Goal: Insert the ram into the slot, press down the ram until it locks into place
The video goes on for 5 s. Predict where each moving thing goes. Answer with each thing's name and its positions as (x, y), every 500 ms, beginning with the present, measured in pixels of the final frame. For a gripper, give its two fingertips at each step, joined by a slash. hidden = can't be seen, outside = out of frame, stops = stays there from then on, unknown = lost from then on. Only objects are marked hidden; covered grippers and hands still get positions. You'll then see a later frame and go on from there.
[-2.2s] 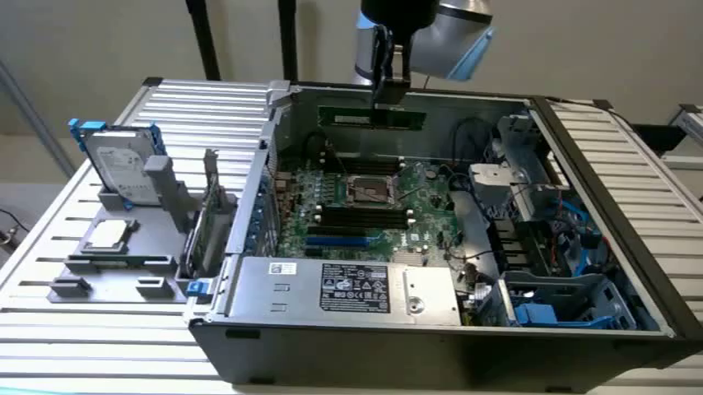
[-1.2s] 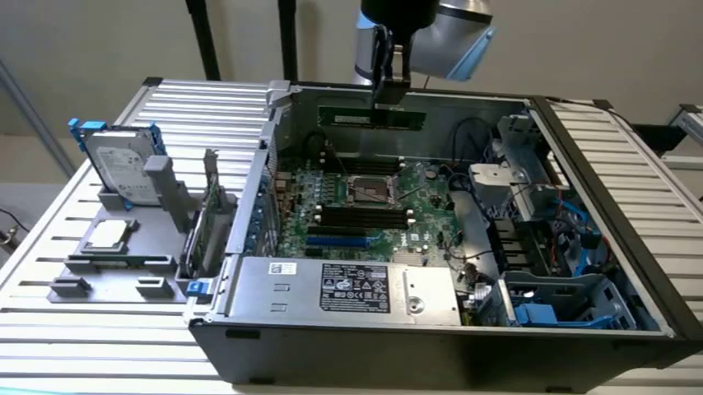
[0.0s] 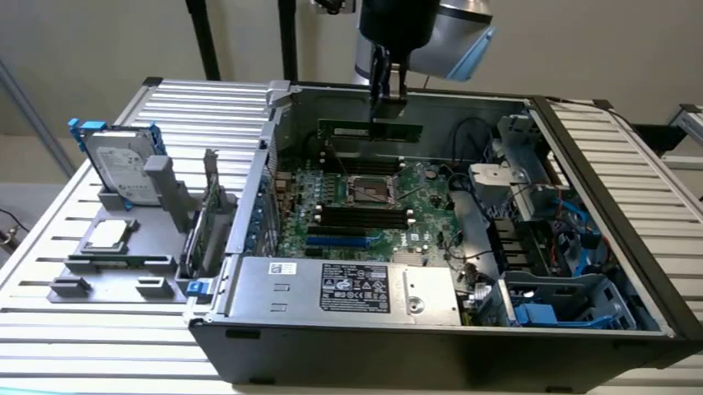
green RAM stick: (370, 131) (369, 136) (369, 142) (368, 147) (367, 153) (367, 159) (366, 164) (366, 171) (366, 177) (366, 184) (366, 189)
gripper: (379, 123)/(379, 125) (378, 129)/(378, 131) (377, 135)/(377, 136) (376, 140)/(376, 141) (375, 145)/(375, 147) (374, 151)/(374, 153) (374, 157)/(374, 158) (373, 163)/(373, 165) (372, 170)/(372, 172) (372, 177)/(372, 179) (372, 183)/(372, 185)

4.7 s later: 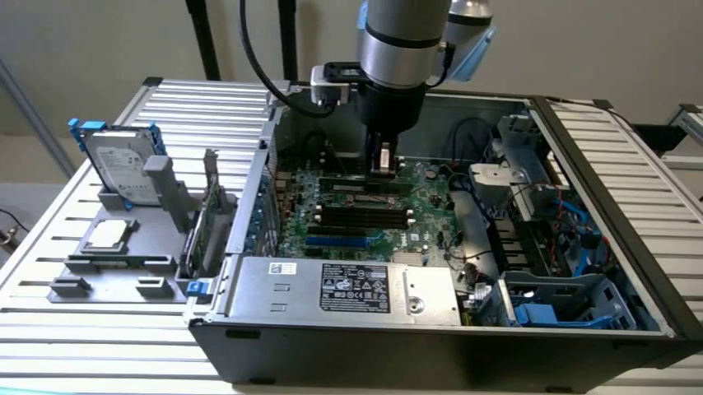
green RAM stick: (366, 187) (366, 191) (365, 196) (365, 201) (365, 205) (365, 206) stops
gripper: (372, 179)/(372, 181) (371, 185)/(371, 187) (371, 189)/(371, 191) (370, 194)/(370, 196) (370, 197)/(370, 198) (371, 197)/(371, 198) (371, 198)/(371, 200) stops

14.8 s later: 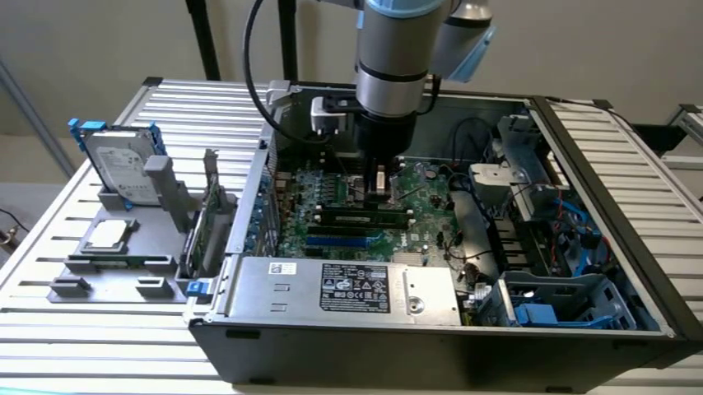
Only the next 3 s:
gripper: (370, 199)/(370, 199) (369, 202)/(369, 202) (368, 203)/(368, 204) (368, 205)/(368, 205) (368, 199)/(368, 200) (370, 189)/(370, 189) (371, 184)/(371, 185)

